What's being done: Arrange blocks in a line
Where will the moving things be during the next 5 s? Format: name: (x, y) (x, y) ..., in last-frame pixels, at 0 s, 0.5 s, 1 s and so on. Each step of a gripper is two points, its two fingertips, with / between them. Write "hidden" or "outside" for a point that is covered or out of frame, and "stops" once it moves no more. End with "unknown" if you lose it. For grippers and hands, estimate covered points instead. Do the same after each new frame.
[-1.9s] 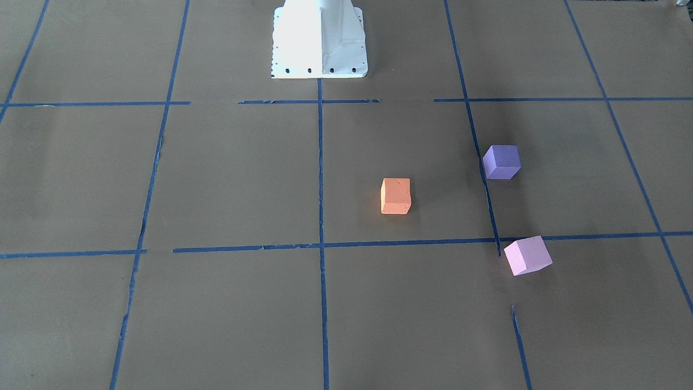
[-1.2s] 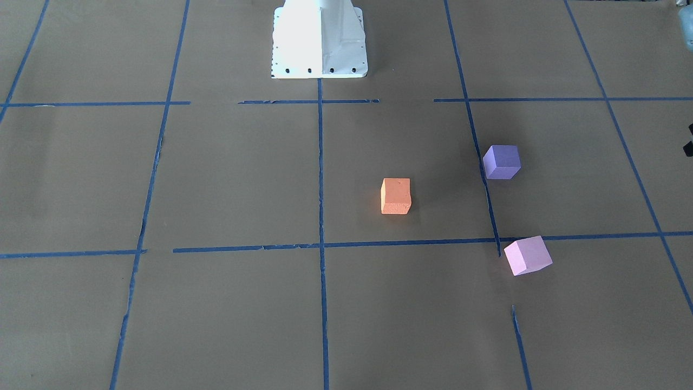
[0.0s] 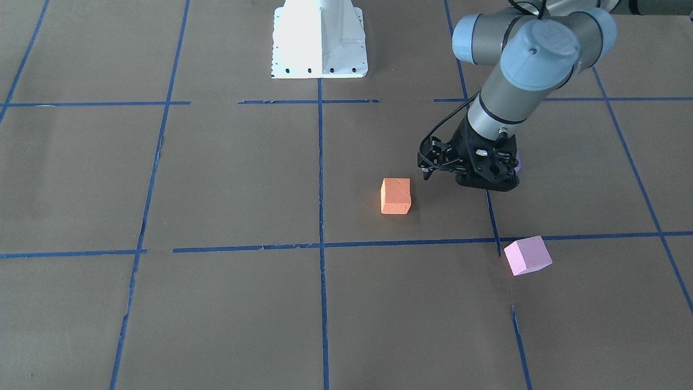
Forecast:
orange block: (396, 196) (396, 196) (396, 196) (396, 196) (404, 195) (433, 191) (462, 186) (487, 184) (499, 189) (512, 193) (512, 196)
robot's left gripper: (469, 183)/(426, 176) (435, 190)/(396, 186) (421, 195)/(382, 194) (417, 196)/(380, 196) (414, 195)/(377, 195) (403, 196)/(380, 196) (435, 185)/(411, 186) (510, 180)/(487, 180) (524, 184)/(503, 185) (522, 193)/(501, 193) (523, 201)/(504, 202)

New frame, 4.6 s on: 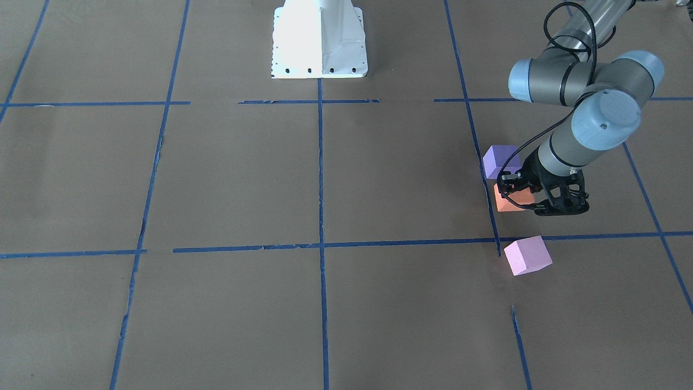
robot's left gripper: (522, 194)/(501, 195) (523, 201)/(504, 202) (520, 199)/(501, 200) (526, 199)/(496, 200) (533, 201)/(497, 201) (584, 195)/(541, 193) outside/(664, 187) outside outside stops

